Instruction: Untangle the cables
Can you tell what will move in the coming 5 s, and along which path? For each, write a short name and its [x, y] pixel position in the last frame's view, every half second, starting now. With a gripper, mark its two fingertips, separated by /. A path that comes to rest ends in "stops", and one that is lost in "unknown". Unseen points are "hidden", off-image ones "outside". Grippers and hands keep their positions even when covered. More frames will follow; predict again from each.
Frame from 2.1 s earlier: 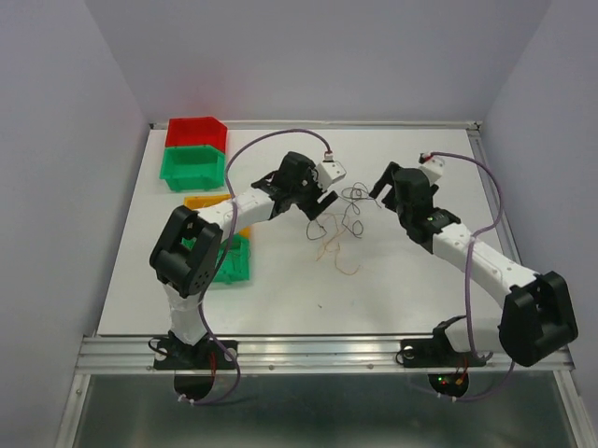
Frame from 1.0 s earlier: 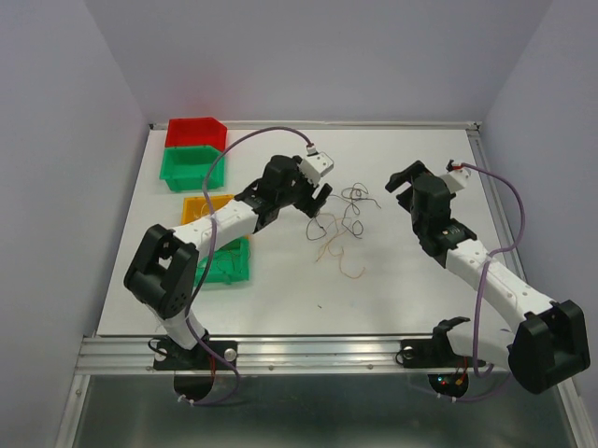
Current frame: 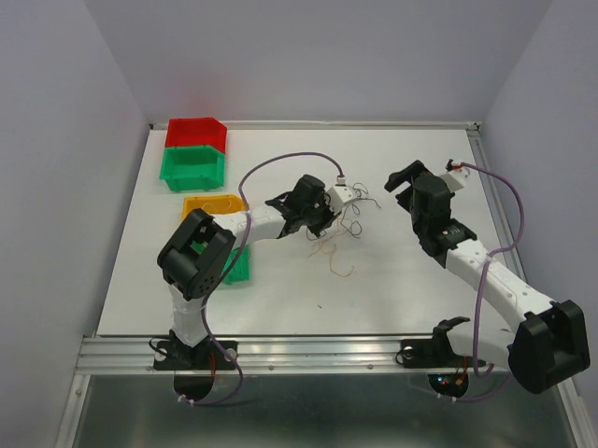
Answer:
orange-yellow cable: [333, 247] [342, 224] [331, 211] [250, 139] [206, 143] [198, 145] [187, 154] [186, 154] [191, 152] [190, 153] [193, 157]
dark cable: [347, 210] [345, 212] [335, 231] stops
robot's left gripper: [331, 225]/[331, 225] [335, 205]/[335, 205] [321, 186]/[321, 186] [232, 100]/[232, 100] [190, 118]/[190, 118] [175, 132]/[175, 132] [170, 151]/[170, 151] [168, 147]/[168, 147] [167, 140]/[167, 140] [165, 144]/[165, 144] [170, 155]/[170, 155]
robot's right gripper: [394, 174]/[415, 192] [373, 182]/[393, 194] [341, 210]/[359, 218] [343, 196]/[361, 204] stops

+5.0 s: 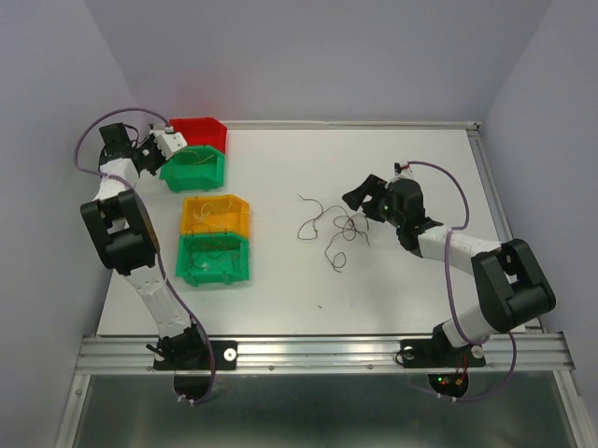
orange-yellow cable: [193, 157] [201, 159] [204, 163] [205, 172] [204, 171] [203, 168] [201, 168] [203, 168] [205, 168] [209, 182] [208, 181]
red bin: [196, 134] [197, 133] [198, 133] [190, 144] [190, 143] [190, 143] [192, 146] [192, 146] [193, 144] [208, 157] [208, 156]
green bin: [192, 168] [196, 167] [199, 167] [202, 175] [201, 175] [200, 176] [200, 176] [200, 176] [200, 176] [207, 189] [207, 189]
green bin: [213, 259] [213, 259] [213, 259] [213, 259] [213, 259] [213, 259] [213, 259] [213, 259] [213, 259] [217, 270] [215, 271]
robot's left gripper: [170, 155]/[170, 155] [187, 157]/[187, 157] [193, 168]/[193, 168] [198, 186]/[198, 186] [194, 171]/[196, 177] [186, 154]/[193, 170] [174, 131]/[185, 147] [192, 147]/[200, 163] [196, 156]/[198, 162] [209, 167]/[211, 178] [197, 118]/[211, 145]
robot's right gripper: [343, 196]/[360, 204] [342, 197]/[359, 204] [342, 197]/[359, 204] [342, 197]/[359, 204] [342, 197]/[359, 204] [342, 197]/[359, 205] [342, 197]/[359, 205] [341, 197]/[359, 205] [341, 198]/[359, 205] [341, 199]/[360, 207] [326, 198]/[354, 205]

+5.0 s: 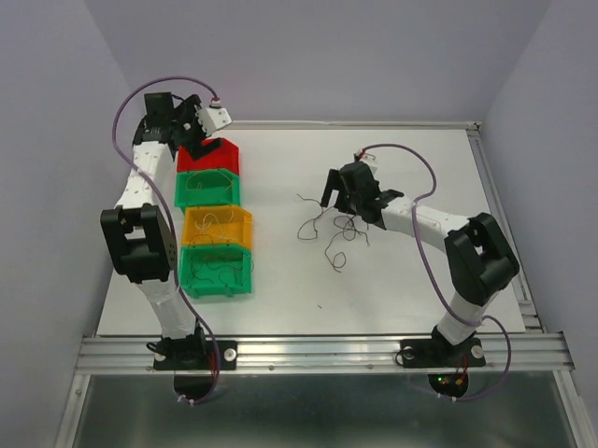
dark cable: [335, 230] [332, 230] [329, 230] [327, 229] [324, 226] [316, 230] [328, 238] [329, 236] [334, 243] [331, 255] [339, 262]
robot's left gripper: [197, 118]/[211, 145] [197, 89]/[226, 107] [266, 142]/[290, 164] [262, 149]/[287, 170] [307, 178]/[319, 205] [323, 190]/[327, 221] [339, 212]/[338, 243] [340, 215]/[338, 246] [349, 231]/[340, 261] [350, 241]/[347, 255] [350, 246]/[350, 246]
robot's right gripper: [326, 198]/[354, 205] [346, 213]/[374, 215] [343, 225]/[350, 226] [344, 213]/[344, 213] [334, 208]/[334, 208] [320, 218]/[320, 218] [327, 216]/[327, 216] [329, 214]/[329, 214] [333, 217]/[333, 217] [336, 218]/[336, 218] [336, 217]/[339, 213]

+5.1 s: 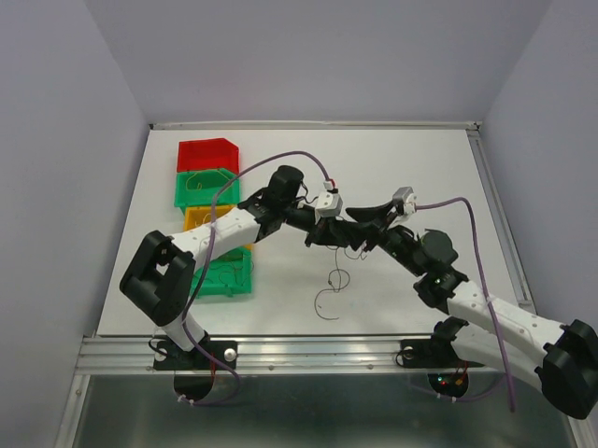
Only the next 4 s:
dark cable: [340, 263] [334, 228] [296, 163] [245, 110] [206, 104] [199, 123] [206, 149] [210, 160] [209, 160]
robot's left gripper: [349, 245]/[349, 245] [338, 214]/[338, 214] [296, 148]/[296, 148] [238, 75]/[238, 75] [199, 82]/[199, 82] [197, 132]/[197, 132] [209, 154]/[209, 154] [212, 168]/[213, 169] [197, 147]/[203, 158]
robot's right gripper: [334, 219]/[345, 209] [350, 211]/[373, 199] [350, 210]/[374, 200] [348, 211]/[372, 201] stops

